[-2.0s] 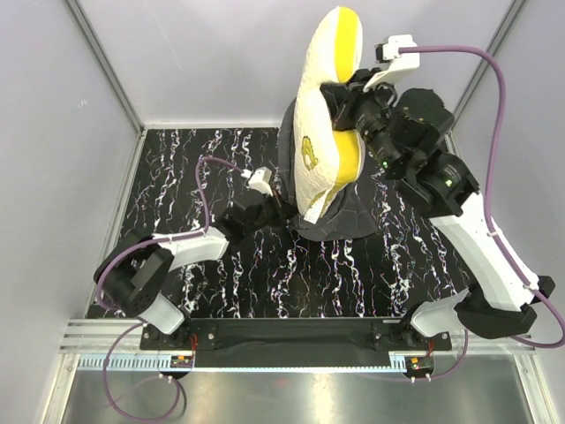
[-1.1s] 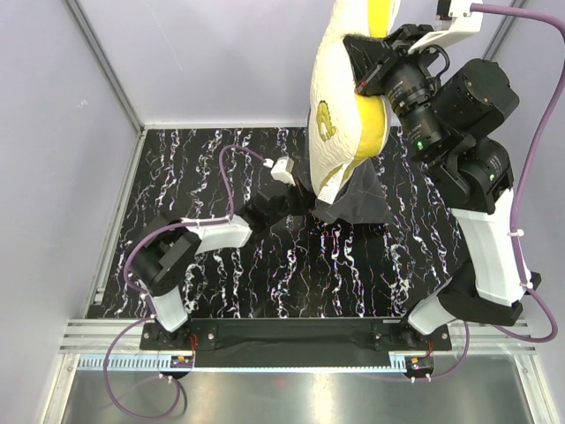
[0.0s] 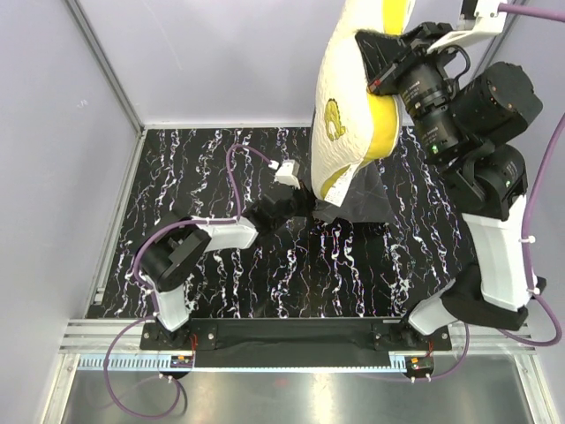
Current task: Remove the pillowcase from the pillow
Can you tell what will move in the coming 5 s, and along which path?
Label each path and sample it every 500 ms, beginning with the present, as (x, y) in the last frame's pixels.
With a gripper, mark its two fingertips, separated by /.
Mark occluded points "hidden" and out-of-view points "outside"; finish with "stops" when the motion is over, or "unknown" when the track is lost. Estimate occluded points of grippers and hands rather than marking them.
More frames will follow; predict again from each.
white pillow with yellow trim: (356, 102) (366, 145) (347, 166) (311, 178) (283, 188) (276, 190) (273, 191) (263, 194) (260, 194) (255, 192) (242, 164)
dark grey checked pillowcase: (350, 172) (344, 196) (345, 214) (335, 207) (327, 202) (326, 201) (326, 201) (321, 201) (322, 201) (325, 199) (330, 192)
robot's left gripper: (317, 199)/(317, 199) (284, 222)/(309, 224) (242, 219)/(269, 220) (239, 198)/(264, 204) (250, 210)/(277, 217) (254, 215)/(284, 221) (256, 221)/(257, 222) (231, 219)/(233, 219) (222, 220)/(224, 220) (219, 220)/(221, 220) (180, 184)/(183, 183)
robot's right gripper: (367, 29)/(367, 29) (383, 90)/(383, 90) (355, 125)/(355, 125) (296, 158)/(297, 158) (268, 167)/(268, 167) (257, 173)/(258, 173) (249, 178)/(260, 176) (283, 146)/(320, 144) (273, 202)/(303, 193) (281, 201)/(291, 198) (337, 169)/(337, 169)

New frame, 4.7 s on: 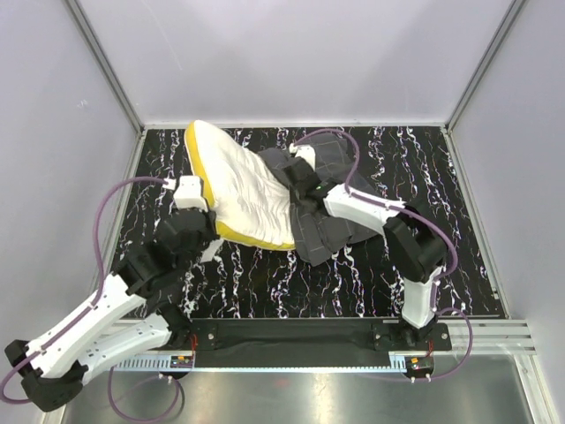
white pillow with yellow trim: (252, 191) (237, 151) (243, 157) (237, 182) (226, 193) (225, 193) (223, 192) (222, 192) (226, 193) (237, 194) (237, 197)
dark grey checked pillowcase: (326, 198) (332, 189) (346, 193) (340, 215) (320, 216) (315, 216) (312, 215) (310, 214) (312, 210) (325, 201) (338, 201)
robot's left gripper: (210, 212)/(212, 212) (160, 163)/(162, 162) (163, 172)/(165, 171) (160, 186)/(161, 185) (154, 194)/(156, 193) (154, 194)/(156, 193) (154, 193)/(156, 192) (154, 193)/(156, 192) (154, 193)/(156, 192) (159, 194)/(160, 193) (146, 191)/(147, 190)
robot's right gripper: (299, 194)/(299, 194) (363, 163)/(363, 163) (393, 172)/(393, 172) (360, 185)/(387, 195) (348, 205)/(374, 215) (304, 245)/(330, 247) (283, 264)/(309, 261) (284, 270)/(311, 265) (299, 264)/(299, 264) (344, 221)/(344, 221) (392, 207)/(392, 207)

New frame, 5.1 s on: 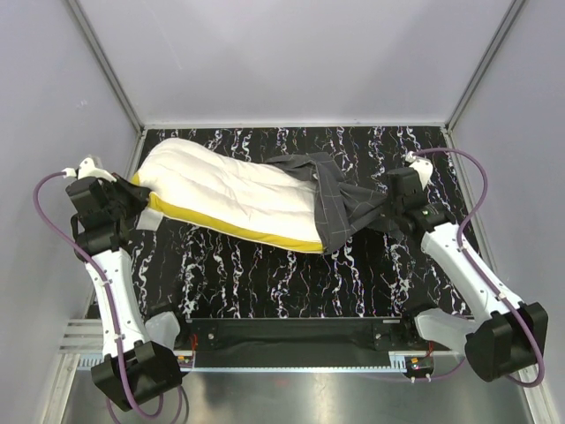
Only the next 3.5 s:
white pillow with yellow trim: (237, 197) (229, 204) (221, 206) (218, 201) stops
dark grey checked pillowcase: (339, 201) (389, 174) (439, 157) (446, 167) (427, 184) (421, 192) stops
robot's left gripper: (145, 191)/(146, 189) (142, 194)/(143, 193) (132, 194)/(133, 193) (131, 192)/(132, 190) (114, 180)/(140, 162) (120, 174)/(150, 160) (126, 175)/(159, 165) (124, 174)/(158, 165)
robot's right gripper: (393, 207)/(393, 207) (434, 149)/(434, 149) (505, 100)/(505, 100) (446, 138)/(446, 138) (427, 125)/(456, 140) (429, 134)/(458, 150) (425, 149)/(455, 163) (425, 151)/(455, 164)

